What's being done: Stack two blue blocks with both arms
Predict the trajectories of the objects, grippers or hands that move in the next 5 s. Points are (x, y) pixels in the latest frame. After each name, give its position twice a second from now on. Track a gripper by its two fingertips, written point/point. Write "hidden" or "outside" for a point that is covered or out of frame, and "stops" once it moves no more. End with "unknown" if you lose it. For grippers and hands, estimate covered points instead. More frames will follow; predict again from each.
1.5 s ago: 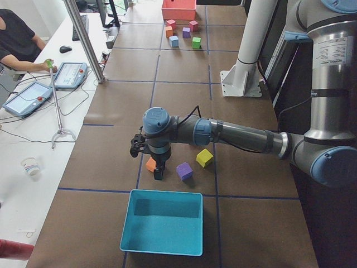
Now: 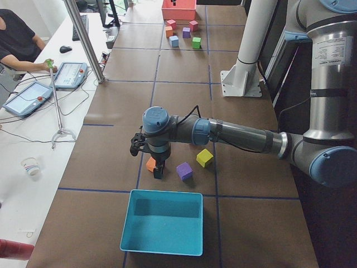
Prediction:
light blue block: (173, 41) (173, 41) (173, 41) (173, 41) (173, 42) (173, 43) (171, 49) (167, 64) (166, 72) (167, 75) (168, 78)
robot's left gripper: (161, 177)/(166, 158) (162, 173)/(166, 155) (161, 173)/(166, 155) (161, 173)/(166, 155) (161, 172)/(166, 153) (161, 171)/(166, 153) (161, 171)/(166, 152) (161, 171)/(166, 152) (162, 169)/(167, 150) stops
robot's right gripper: (174, 6)/(172, 2) (170, 24)/(169, 19) (172, 36)/(170, 30) (173, 39)/(170, 34) (175, 42)/(172, 37) (175, 44)/(172, 40) (170, 49)/(169, 46) (166, 66)/(166, 63) (166, 78)/(168, 73) (168, 82)/(169, 78) (167, 80)/(168, 73)

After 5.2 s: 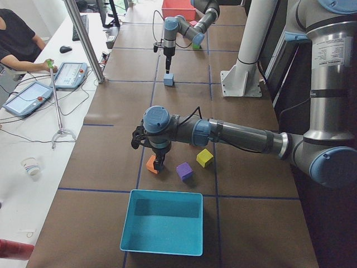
light blue block: hidden hidden (161, 136) (161, 136) (161, 136) (161, 136) (161, 136) (161, 128) (161, 111) (163, 94) (167, 77)
robot's left gripper: (161, 167)/(166, 148) (158, 152)/(166, 136) (156, 137)/(164, 125) (159, 134)/(167, 123) (157, 137)/(165, 127) (156, 138)/(164, 128) (156, 140)/(163, 131) (159, 141)/(164, 133) (160, 124)/(163, 118) (163, 92)/(165, 87) (167, 77)/(167, 72)
robot's right gripper: (167, 73)/(168, 67) (169, 45)/(170, 40) (168, 27)/(169, 23) (169, 25)/(169, 21) (169, 25)/(169, 21) (169, 25)/(169, 21) (169, 25)/(169, 21) (169, 25)/(169, 21) (169, 25)/(170, 21) (170, 20)/(170, 16) (171, 18)/(171, 14)

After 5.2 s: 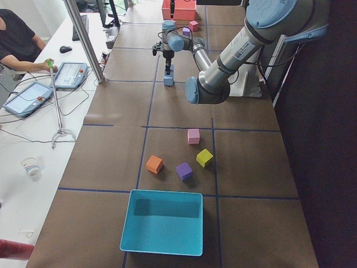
robot's left gripper: (168, 75)/(169, 71) (169, 76)/(170, 71) (167, 76)/(168, 72) (167, 77)/(168, 73) (167, 77)/(168, 72) (166, 75)/(168, 68) (161, 68)/(164, 59) (158, 72)/(161, 63) (151, 107)/(158, 96) (148, 155)/(155, 139) (148, 184)/(156, 165)
robot's right gripper: (171, 18)/(171, 14) (171, 19)/(171, 14) (171, 19)/(171, 14) (171, 19)/(171, 14) (171, 19)/(171, 14) (171, 19)/(171, 14) (171, 19)/(171, 14) (170, 17)/(170, 12) (168, 8)/(167, 4) (170, 4)/outside (172, 1)/outside

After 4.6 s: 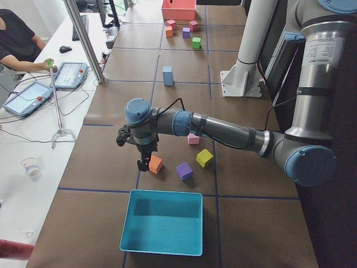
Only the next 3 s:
robot's left gripper: (148, 169)/(155, 151) (148, 184)/(155, 166) stops

